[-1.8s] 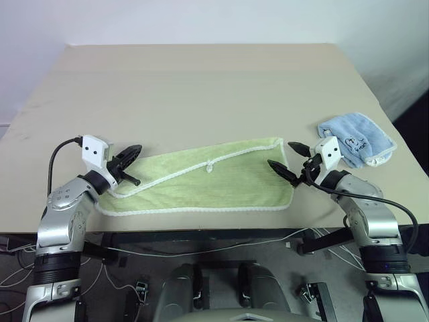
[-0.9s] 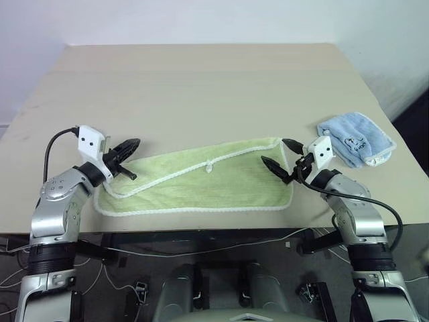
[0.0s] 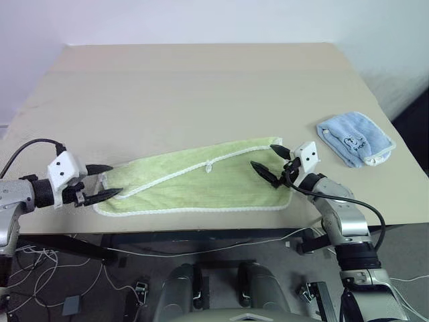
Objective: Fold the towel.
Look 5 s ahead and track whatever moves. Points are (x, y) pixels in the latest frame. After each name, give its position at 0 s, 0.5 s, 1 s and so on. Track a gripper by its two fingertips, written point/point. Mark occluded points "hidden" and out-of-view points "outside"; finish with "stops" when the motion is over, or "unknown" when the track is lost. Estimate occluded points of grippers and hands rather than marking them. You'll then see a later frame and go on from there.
green towel with white trim: (203, 180) (203, 180) (203, 180) (203, 180) (203, 180) (203, 180) (203, 180) (202, 179) (201, 179) (202, 145) (206, 121)
left gripper: (113, 168)/(123, 189) (121, 175)/(120, 207) (121, 176)/(121, 200) (119, 183)/(120, 194) (118, 183)/(119, 187) (120, 180)/(121, 185) (125, 181)/(126, 186) (128, 181)/(129, 185) (130, 176)/(131, 181) (115, 120)/(116, 124) (101, 114)/(103, 117)
right gripper: (251, 161)/(270, 145) (253, 164)/(275, 150) (255, 162)/(277, 148) (255, 160)/(278, 146) (261, 154)/(284, 135) (267, 149)/(284, 124) (269, 147)/(278, 119) (270, 143)/(271, 129) (271, 141)/(270, 137) (287, 102)/(287, 98) (302, 106)/(302, 102)

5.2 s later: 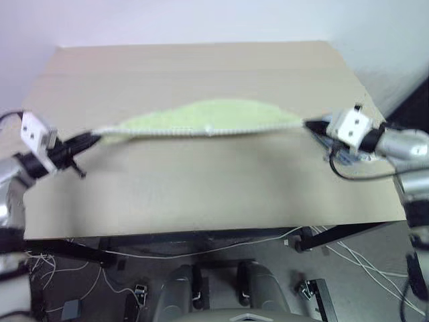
green towel with white trim: (208, 121) (204, 162) (200, 157) (199, 151) (199, 151) (199, 151) (199, 151) (199, 151) (200, 151) (201, 151) (233, 150)
left gripper: (100, 134)/(101, 137) (102, 190)/(103, 194) (109, 158)/(109, 161) (117, 141)/(117, 144) (109, 144)/(116, 148) (85, 138)/(109, 147) (101, 129)/(125, 144) (142, 138)/(160, 157) (155, 141)/(172, 161) stops
right gripper: (305, 125)/(305, 121) (314, 174)/(314, 170) (292, 136)/(292, 132) (281, 129)/(282, 125) (283, 127)/(290, 119) (294, 118)/(316, 101) (289, 144)/(292, 134) (275, 156)/(271, 150) (278, 158)/(272, 144) (280, 147)/(279, 142) (314, 145)/(312, 141)

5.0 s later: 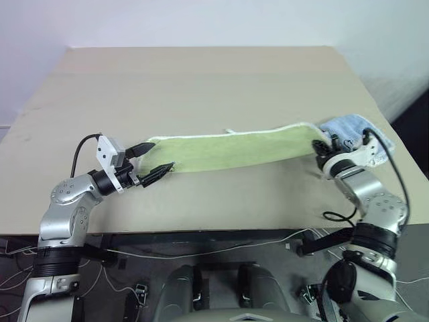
green towel with white trim: (233, 150) (223, 150) (215, 151) (214, 152) (214, 152) (214, 152) (214, 152) (218, 152) (210, 151) (184, 147) (200, 145)
left gripper: (156, 144)/(174, 163) (158, 144)/(176, 164) (160, 148)/(178, 168) (161, 155)/(180, 169) (161, 164)/(181, 171) (166, 168)/(173, 172) (164, 154)/(161, 168) (163, 159)/(162, 167) (149, 153)/(150, 158) (121, 127)/(122, 131) (186, 122)/(186, 126)
right gripper: (314, 145)/(312, 141) (274, 137)/(273, 133) (242, 156)/(243, 152) (235, 154)/(239, 148) (241, 143)/(243, 139) (237, 145)/(238, 142) (248, 120)/(249, 117) (250, 125)/(251, 122) (249, 130)/(251, 127) stops

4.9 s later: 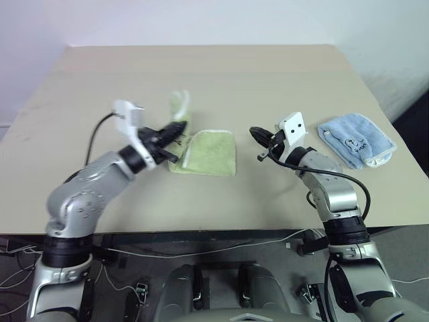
green towel with white trim: (200, 144) (202, 146) (205, 149) (206, 150) (204, 151) (204, 151) (203, 150) (206, 150) (208, 150) (211, 151) (217, 152)
left gripper: (186, 121)/(186, 125) (185, 125)/(189, 129) (184, 129)/(192, 133) (193, 143)/(194, 146) (173, 135)/(174, 138) (151, 139)/(152, 142) (149, 154)/(149, 158) (155, 154)/(154, 159) (168, 151)/(163, 160) (191, 151)/(180, 167) (206, 159)/(195, 175)
right gripper: (249, 130)/(251, 127) (245, 127)/(247, 125) (241, 125)/(242, 122) (210, 142)/(212, 139) (221, 144)/(225, 140) (229, 144)/(236, 141) (223, 154)/(227, 152) (229, 154)/(236, 154) (241, 152)/(255, 151) (250, 149)/(270, 145) (250, 147)/(270, 143)

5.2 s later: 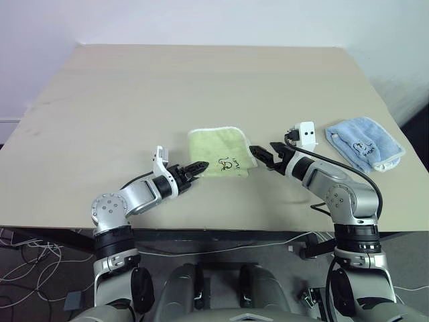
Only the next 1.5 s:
green towel with white trim: (220, 153) (208, 140) (121, 125) (66, 132)
left gripper: (209, 163)/(200, 176) (192, 141)/(190, 146) (109, 121)/(110, 126) (63, 139)/(64, 144)

